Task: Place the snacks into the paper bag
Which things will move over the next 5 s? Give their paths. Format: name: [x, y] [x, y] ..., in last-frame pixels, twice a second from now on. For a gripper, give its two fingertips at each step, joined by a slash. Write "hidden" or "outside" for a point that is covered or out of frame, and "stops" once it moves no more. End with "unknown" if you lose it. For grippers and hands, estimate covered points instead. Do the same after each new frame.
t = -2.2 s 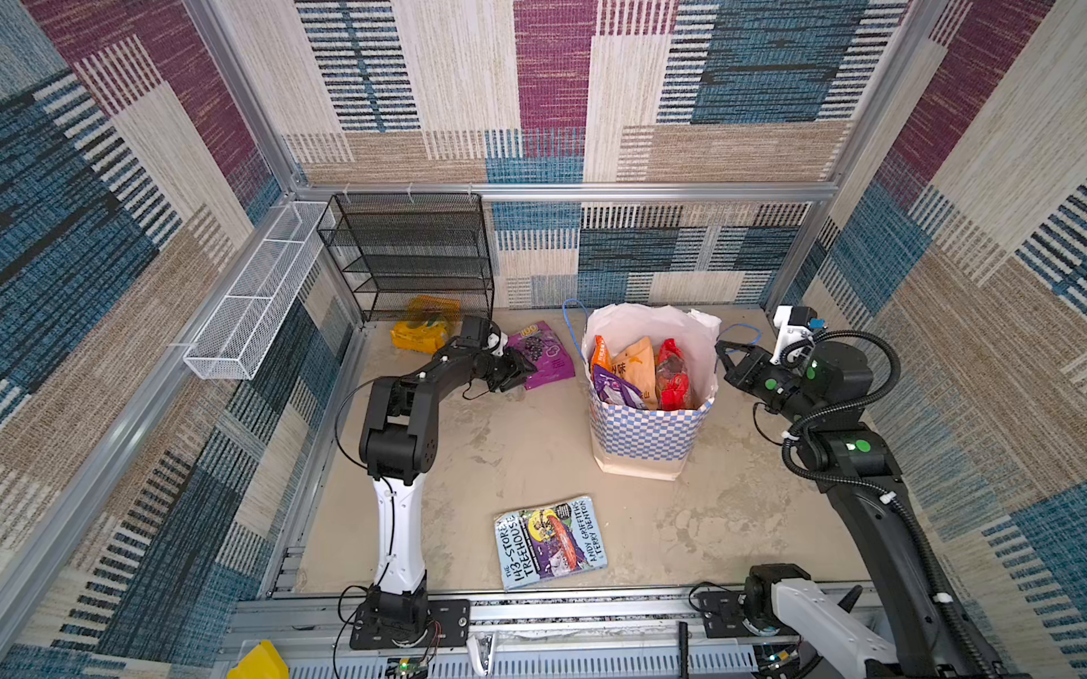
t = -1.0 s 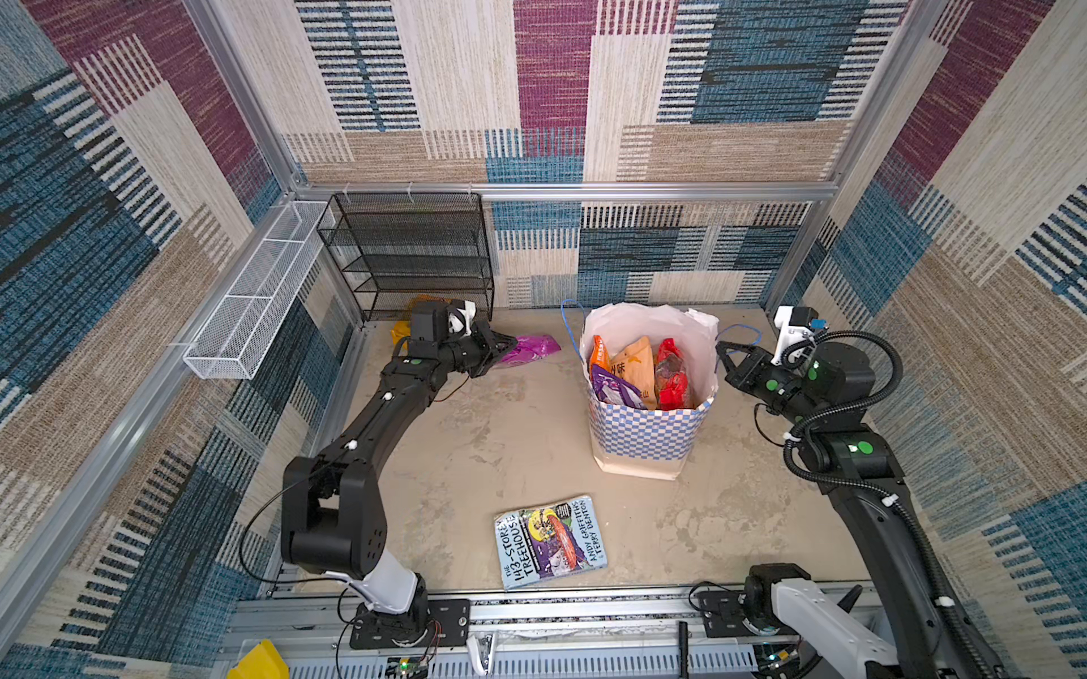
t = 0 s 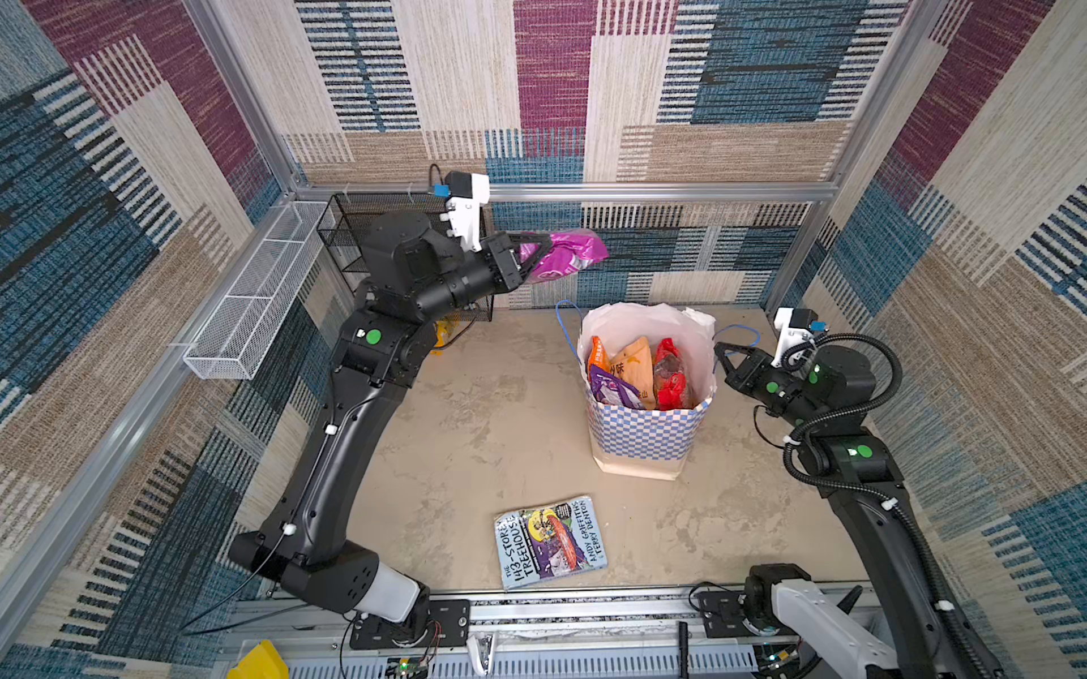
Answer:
magenta snack packet: [564, 255] [635, 285] [664, 326] [667, 342] [669, 358] stops
robot's left gripper: [549, 240]/[550, 240] [650, 270]/[651, 270] [662, 306]/[664, 306] [680, 349]/[681, 349] [672, 347]/[706, 350] [649, 319]/[691, 332] [513, 341]/[562, 348] [455, 392]/[498, 380] [438, 393]/[471, 374] [437, 355]/[463, 339] [428, 362]/[448, 347]

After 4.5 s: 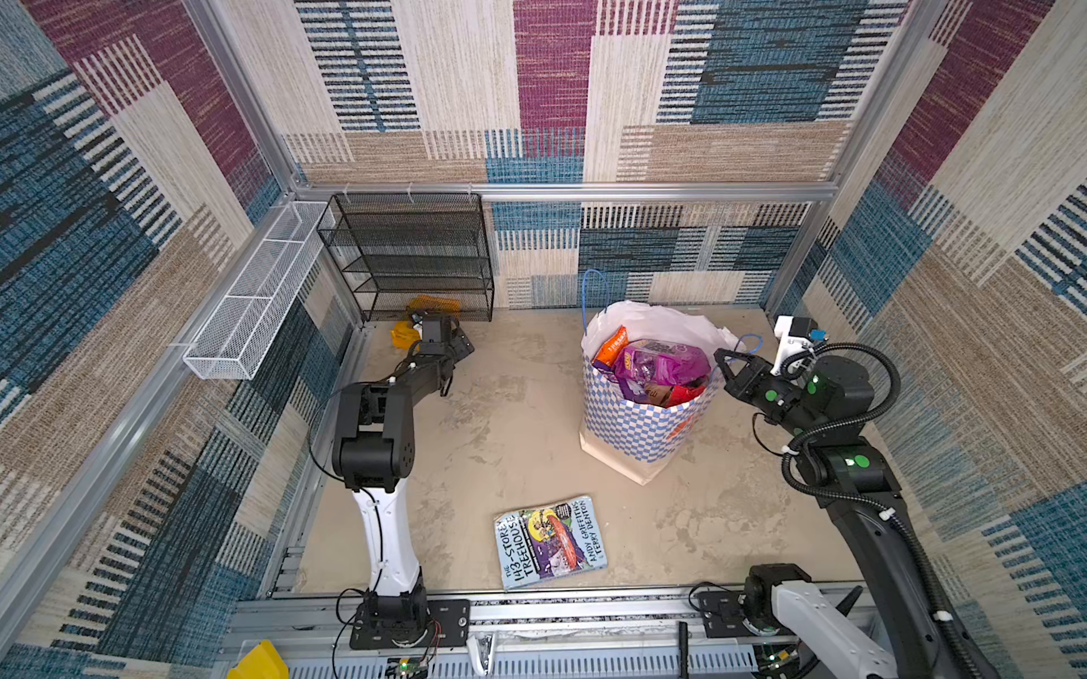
yellow snack packet: [425, 324] [425, 323] [426, 322] [427, 321] [436, 331] [450, 346] [459, 362] [462, 370] [540, 311] [621, 310] [644, 342]
robot's left gripper: [437, 355]/[463, 339] [428, 362]/[448, 347] [425, 357]/[442, 342] [426, 348]/[432, 343] [439, 359]/[440, 359] [453, 363]/[453, 362] [462, 353]/[462, 353] [465, 359]/[466, 358] [517, 289]/[518, 289] [654, 305]/[656, 306] [660, 337]/[661, 337]

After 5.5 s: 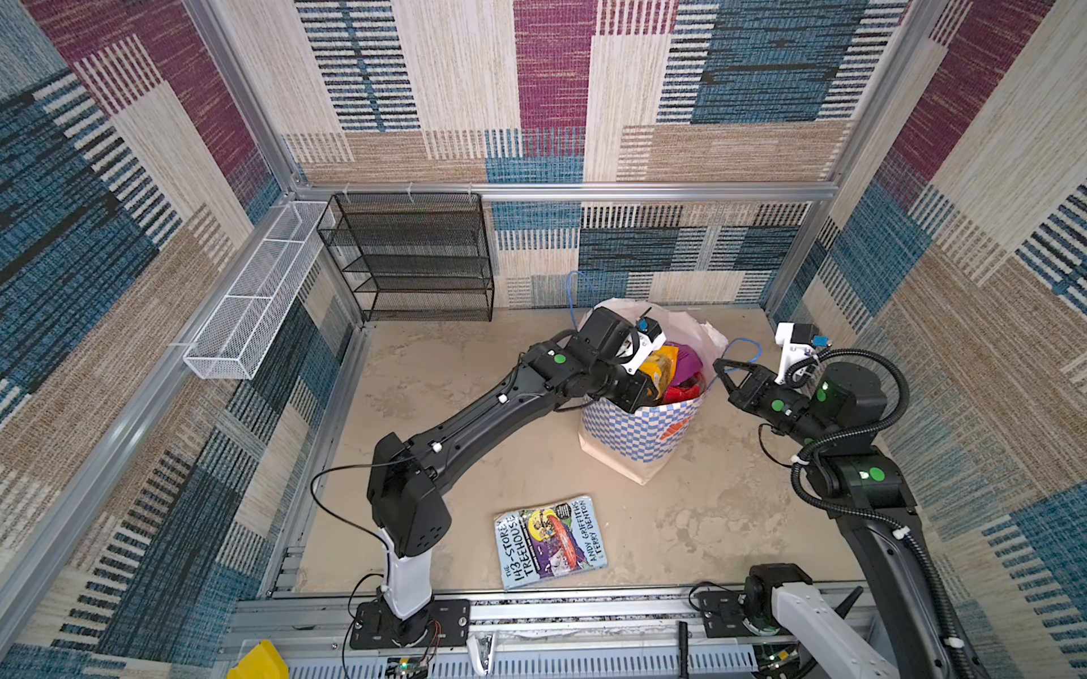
magenta snack packet: [674, 363] [669, 362] [671, 365] [670, 365] [670, 365] [660, 363] [638, 358] [617, 353] [596, 329] [596, 332] [584, 353]
yellow snack packet: [650, 370] [625, 377] [625, 380] [624, 379] [624, 378] [616, 374] [600, 368] [583, 362] [554, 340] [557, 347] [564, 382]
blue checkered paper bag: [645, 389] [642, 390] [644, 390] [644, 390] [645, 390] [638, 390] [620, 387] [601, 385] [577, 366] [576, 365] [576, 387]
robot's left gripper: [648, 390]/[658, 396] [652, 349]/[668, 357] [644, 374]/[654, 379] [649, 339]/[669, 347] [558, 297]/[603, 305] [566, 285]/[584, 287] [588, 287]/[589, 286] [548, 280]/[549, 280] [529, 285]/[531, 285] [533, 284]/[534, 283] [529, 315]/[530, 315]
robot's right gripper: [715, 362]/[716, 362] [716, 359]/[717, 360] [716, 363]/[717, 363] [717, 362]/[719, 362] [718, 362]/[719, 362] [718, 360]/[719, 360] [717, 357]/[718, 357] [681, 308]/[682, 309] [649, 283]/[649, 284] [645, 295]/[645, 296] [640, 331]/[641, 331]

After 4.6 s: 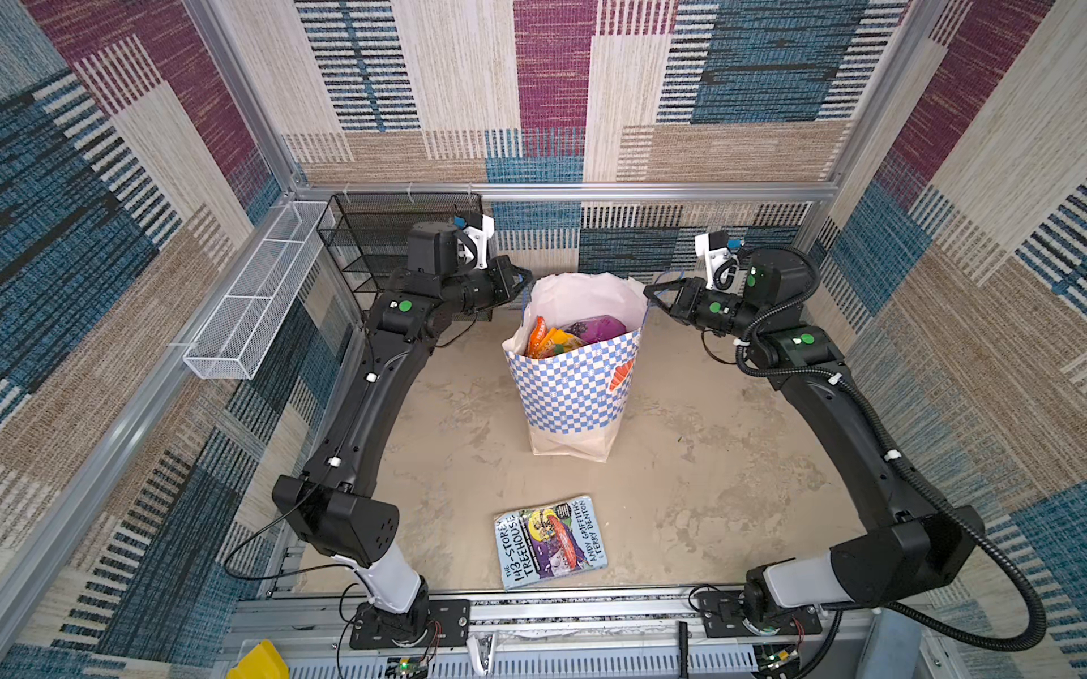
magenta snack packet: [596, 333] [581, 358] stops
yellow snack packet: [557, 348] [566, 390] stops
blue checkered paper bag: [576, 365] [576, 392] stops
robot's left gripper: [531, 275]/[532, 275] [527, 310]/[528, 310] [507, 313]/[534, 306] [442, 319]/[487, 314] [395, 375]/[443, 357] [370, 419]/[411, 391] [381, 433]/[423, 417] [393, 417]/[436, 408] stops
robot's right gripper: [646, 288]/[646, 289] [643, 329]/[644, 329] [639, 316]/[658, 327] [697, 305]/[721, 328] [749, 285]/[778, 309] [752, 319]/[783, 344] [739, 368]/[781, 387] [720, 393]/[766, 400] [702, 401]/[747, 398] [690, 402]/[733, 396] [691, 397]/[733, 391]

